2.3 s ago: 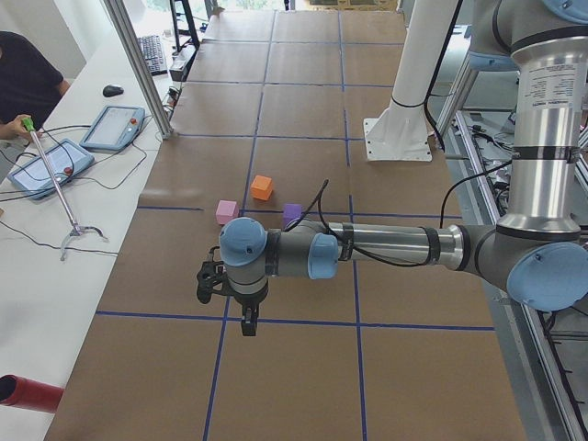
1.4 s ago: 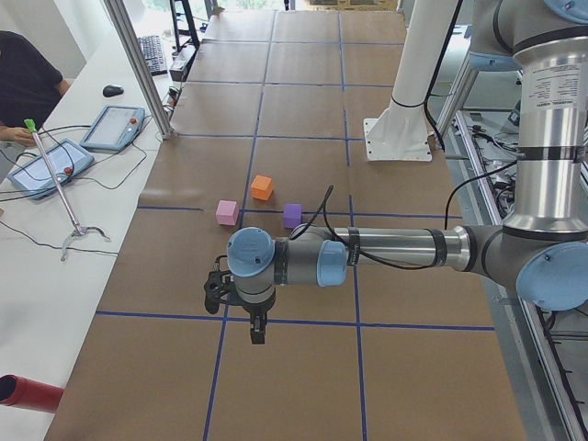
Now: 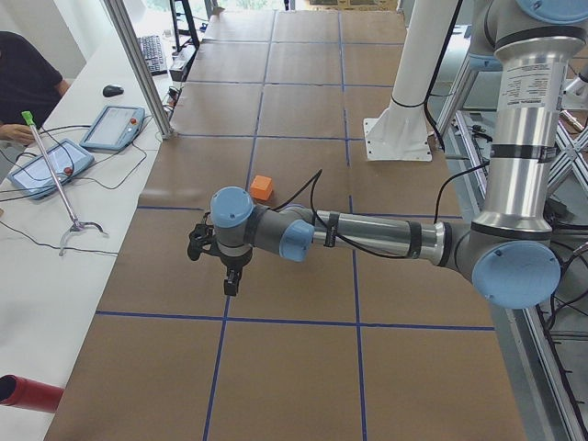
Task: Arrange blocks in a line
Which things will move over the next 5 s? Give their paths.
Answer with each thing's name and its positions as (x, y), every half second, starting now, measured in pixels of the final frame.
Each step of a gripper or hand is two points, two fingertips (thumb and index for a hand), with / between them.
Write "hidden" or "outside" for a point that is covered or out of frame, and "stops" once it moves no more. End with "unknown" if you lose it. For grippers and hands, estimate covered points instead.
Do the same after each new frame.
person's hand: (30, 129)/(34, 138) (30, 129)/(35, 138) (30, 129)/(35, 137) (30, 129)/(36, 137) (27, 125)/(35, 136) (22, 120)/(34, 135) (18, 115)/(33, 133) (7, 101)/(17, 113) outside outside outside
robot's left gripper: (234, 291)/(242, 261) (237, 247)/(244, 222) (247, 212)/(252, 190) (253, 197)/(258, 177) (261, 194)/(267, 176) (259, 195)/(266, 178) (262, 196)/(269, 179) (262, 198)/(269, 181) (261, 198)/(268, 183) (261, 189)/(266, 178) (257, 192)/(261, 180)

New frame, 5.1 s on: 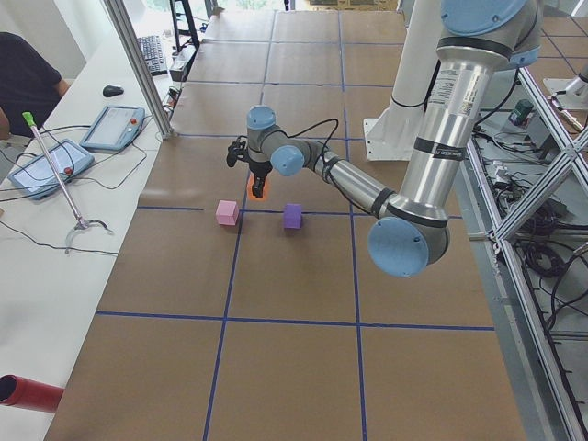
orange block: (258, 188) (263, 202) (263, 207) (261, 210) (260, 213) stops
robot's left gripper: (259, 198)/(263, 186) (265, 214)/(269, 201) (259, 217)/(263, 204) (260, 220)/(264, 208) stops

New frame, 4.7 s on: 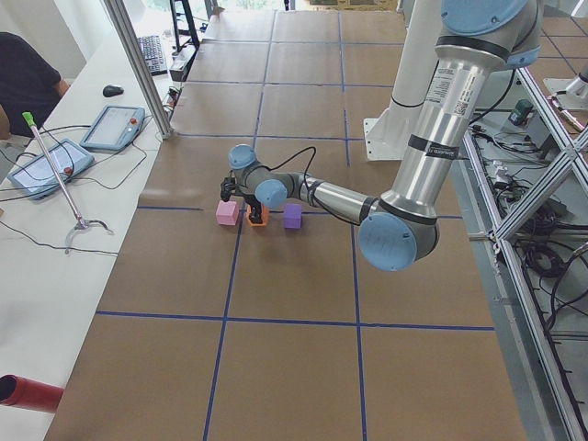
robot's left gripper: (260, 223)/(263, 210) (261, 224)/(263, 211) (261, 225)/(264, 209) (260, 225)/(264, 205) (259, 220)/(264, 200) (254, 216)/(258, 196) (245, 217)/(250, 196) (236, 252)/(241, 228) (263, 294)/(267, 265) (282, 313)/(283, 282) (279, 328)/(281, 295)

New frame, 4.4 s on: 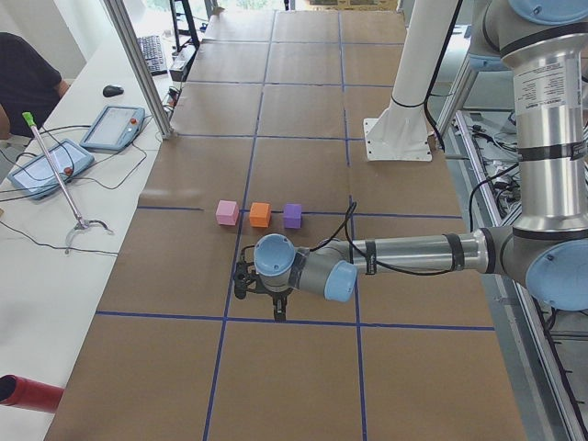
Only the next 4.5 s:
robot's left gripper: (281, 312)/(281, 281) (281, 324)/(282, 292) (278, 338)/(280, 305) (269, 334)/(273, 300) (266, 331)/(270, 297) (264, 330)/(269, 296) (264, 329)/(268, 295) (268, 331)/(272, 297) (277, 338)/(280, 303) (273, 334)/(275, 300)

